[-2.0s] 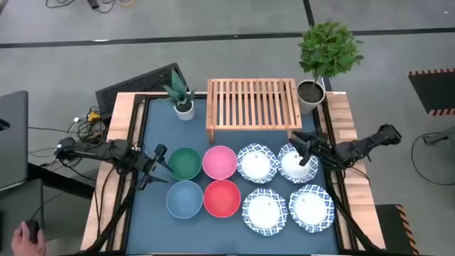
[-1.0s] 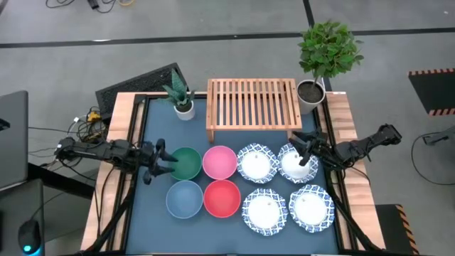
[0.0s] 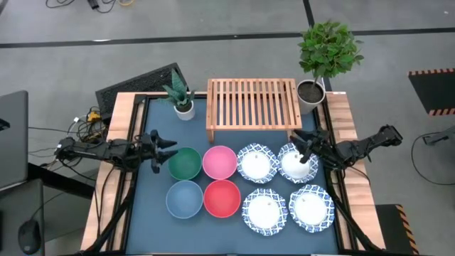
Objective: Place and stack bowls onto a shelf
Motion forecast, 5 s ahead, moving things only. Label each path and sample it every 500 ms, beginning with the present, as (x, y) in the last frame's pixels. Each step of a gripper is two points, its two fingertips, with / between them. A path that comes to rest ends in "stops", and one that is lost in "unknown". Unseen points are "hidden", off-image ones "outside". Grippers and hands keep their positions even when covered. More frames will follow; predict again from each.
robot's left gripper: (177, 143)/(178, 151) (175, 137)/(177, 143) (166, 126)/(171, 130) (167, 126)/(171, 130) (169, 131)/(168, 137) (158, 132)/(154, 139) (163, 127)/(162, 135) (168, 130)/(168, 138) stops
robot's right gripper: (290, 136)/(294, 130) (294, 130)/(298, 125) (302, 121)/(307, 116) (301, 116)/(309, 110) (288, 132)/(296, 123) (290, 153)/(291, 142) (294, 164)/(299, 156) (288, 177)/(293, 167) stops

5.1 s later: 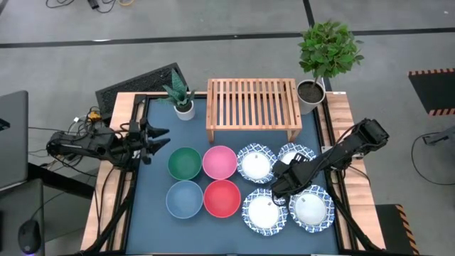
blue-and-white patterned bowl: (298, 163) (297, 163) (297, 163) (297, 162) (299, 160) (298, 160) (271, 144) (257, 87) (232, 94) stops
robot's right gripper: (285, 178)/(291, 168) (285, 177)/(291, 166) (284, 178)/(290, 167) (287, 178)/(293, 168) (293, 171)/(294, 170) (296, 175)/(296, 175) (277, 157)/(277, 157) (256, 111)/(256, 110) (238, 111)/(237, 111) (235, 111)/(234, 110) (234, 110)/(234, 108)

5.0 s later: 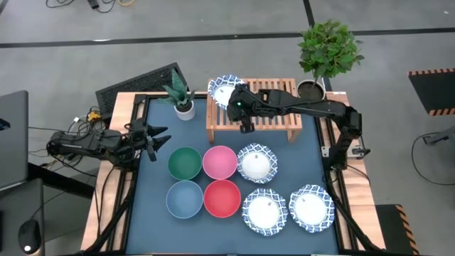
robot's right gripper: (234, 110)/(234, 108) (233, 111)/(232, 107) (231, 110)/(231, 100) (235, 116)/(234, 104) (246, 160)/(247, 147) (247, 177)/(250, 165) (249, 183)/(251, 172) (252, 182)/(254, 171) (255, 175)/(255, 173) (258, 172)/(258, 172) (262, 176)/(262, 176)

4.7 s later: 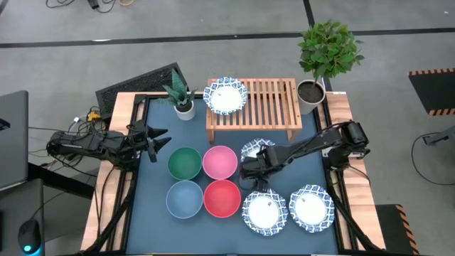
blue-and-white patterned bowl: (260, 156) (252, 166) (233, 146) (226, 97) (222, 80) (221, 88) (225, 92) stops
robot's right gripper: (260, 171)/(260, 171) (259, 184)/(259, 184) (244, 173)/(244, 173) (229, 114)/(229, 114) (227, 99)/(227, 98) (228, 104)/(228, 104) (230, 108)/(230, 107) (230, 109)/(229, 106) (228, 115)/(228, 103) (246, 152)/(249, 141) (266, 212)/(269, 199)

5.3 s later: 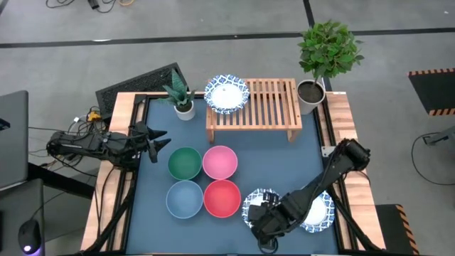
blue-and-white patterned bowl: (264, 212) (264, 210) (264, 208) (263, 202) (256, 180) (237, 125) (226, 88) (226, 88) (228, 93) stops
robot's right gripper: (258, 230)/(260, 217) (261, 234)/(262, 222) (261, 239)/(262, 227) (266, 227)/(266, 224) (266, 206)/(266, 206) (241, 144)/(241, 144) (229, 100)/(229, 100) (232, 107)/(232, 107) (233, 108)/(233, 104) (231, 107)/(230, 97) (243, 134)/(247, 125)

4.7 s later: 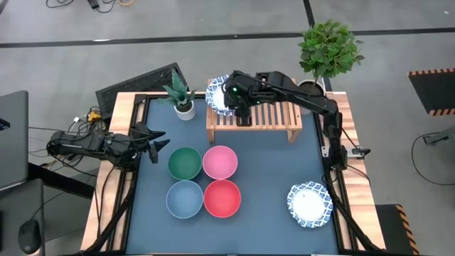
blue-and-white patterned bowl: (310, 204) (310, 204) (310, 204) (310, 204) (310, 204) (303, 203) (274, 186) (239, 146) (235, 117) (230, 87) (229, 90)
robot's right gripper: (233, 110)/(233, 99) (249, 163)/(253, 153) (281, 203)/(287, 194) (289, 215)/(295, 207) (292, 218)/(298, 210) (297, 214)/(297, 214) (269, 205)/(269, 204) (241, 155)/(241, 155) (231, 99)/(231, 99) (234, 102)/(234, 102) (233, 107)/(233, 98)

